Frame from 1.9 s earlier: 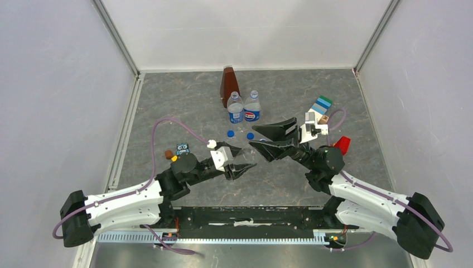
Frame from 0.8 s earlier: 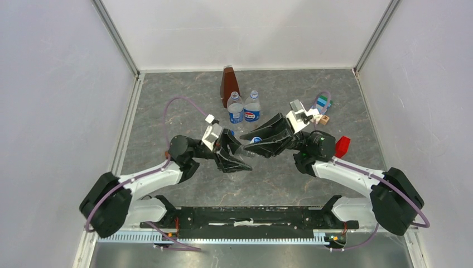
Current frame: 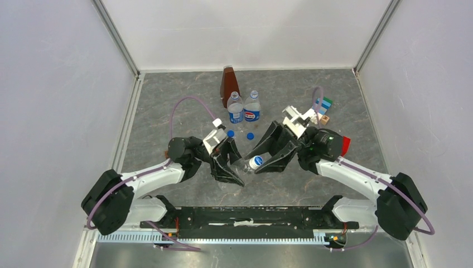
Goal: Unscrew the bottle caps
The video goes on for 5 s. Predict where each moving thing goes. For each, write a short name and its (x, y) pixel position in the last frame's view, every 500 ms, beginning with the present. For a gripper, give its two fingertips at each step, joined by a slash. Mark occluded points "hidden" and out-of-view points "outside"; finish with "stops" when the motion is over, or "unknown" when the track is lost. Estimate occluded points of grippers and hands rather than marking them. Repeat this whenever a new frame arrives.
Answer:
clear unlabeled plastic bottle: (241, 167) (242, 154) (241, 157) (234, 153) (234, 155) (235, 157) (232, 161) (233, 167) (236, 164) (234, 157) (232, 151)
white and blue bottle cap: (256, 161) (258, 147) (259, 150) (253, 147) (253, 150) (255, 155) (252, 161) (253, 166) (256, 162) (253, 153) (250, 145)
robot's left gripper: (252, 173)/(245, 183) (248, 151)/(248, 163) (244, 154)/(247, 166) (233, 149)/(236, 160) (234, 150)/(236, 161) (234, 153)/(237, 164) (232, 161)/(233, 173) (234, 167)/(234, 178) (235, 166)/(235, 176) (231, 150)/(234, 161) (229, 143)/(233, 153)
robot's right gripper: (254, 169)/(245, 156) (258, 148)/(257, 130) (254, 146)/(257, 133) (255, 155)/(256, 143) (254, 155)/(254, 146) (255, 157)/(255, 151) (252, 164)/(251, 157) (253, 168)/(253, 162) (255, 165)/(255, 161) (254, 154)/(263, 135) (256, 143)/(263, 134)

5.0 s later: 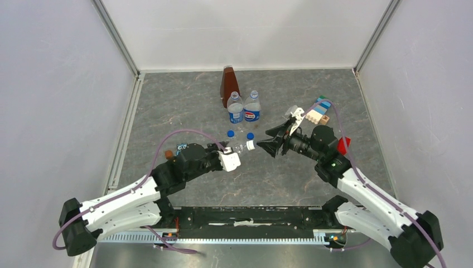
white and blue bottle cap: (250, 145) (250, 145) (251, 146) (254, 150) (254, 156) (250, 151) (246, 146) (246, 144) (248, 143) (249, 143) (251, 148)
robot's left gripper: (229, 143)/(233, 154) (230, 143)/(234, 154) (230, 143)/(234, 154) (232, 147)/(235, 158) (235, 159)/(235, 170) (232, 153)/(233, 164) (225, 145)/(229, 155) (229, 142)/(234, 152) (229, 139)/(233, 150) (230, 142)/(234, 152) (237, 158)/(237, 169)
robot's right gripper: (257, 142)/(264, 132) (253, 149)/(255, 139) (252, 148)/(253, 141) (254, 148)/(254, 147) (256, 160)/(256, 157) (263, 165)/(260, 146) (253, 148)/(259, 132) (250, 141)/(253, 137) (250, 141)/(252, 138) (251, 145)/(252, 141) (258, 160)/(257, 154)

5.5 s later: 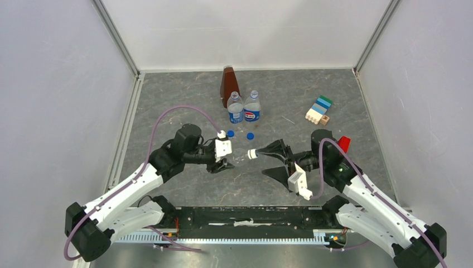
white and blue bottle cap: (252, 154) (247, 144) (247, 143) (248, 141) (248, 144) (255, 159) (259, 162) (265, 160) hidden hidden (265, 138)
robot's left gripper: (233, 155)/(234, 166) (224, 143)/(228, 154) (228, 141)/(232, 152) (228, 141)/(232, 151) (228, 142)/(232, 153) (236, 156)/(237, 168) (238, 159)/(238, 171) (231, 158)/(232, 169) (231, 149)/(235, 160) (231, 147)/(236, 158) (233, 145)/(237, 156)
robot's right gripper: (262, 171)/(257, 152) (253, 143)/(261, 126) (249, 140)/(252, 135) (247, 142)/(251, 137) (248, 145)/(249, 140) (259, 161)/(258, 155) (261, 163)/(260, 159) (266, 151)/(265, 146) (271, 143)/(274, 139) (264, 138)/(269, 135) (263, 130)/(274, 122)

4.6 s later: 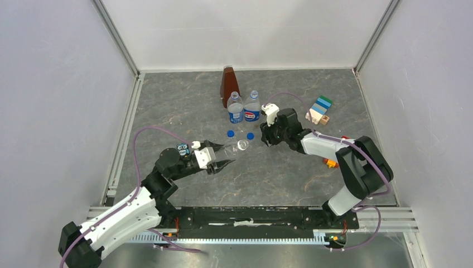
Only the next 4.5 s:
clear unlabeled plastic bottle: (232, 150) (234, 148) (237, 147) (237, 147) (240, 145) (273, 122) (277, 114) stops
robot's left gripper: (231, 146)/(236, 158) (234, 145)/(238, 156) (239, 146)/(243, 157) (239, 144)/(244, 155) (238, 139)/(246, 160) (225, 134)/(239, 153) (223, 134)/(237, 152) (224, 135)/(238, 152) (223, 134)/(237, 151) (198, 131)/(218, 137)
robot's right gripper: (262, 138)/(269, 134) (264, 131)/(274, 122) (250, 147)/(255, 133) (245, 142)/(248, 134) (247, 138)/(249, 134) (278, 108)/(283, 106) (279, 105)/(283, 103) (274, 105)/(282, 101) (270, 107)/(284, 100) (292, 110)/(313, 107)

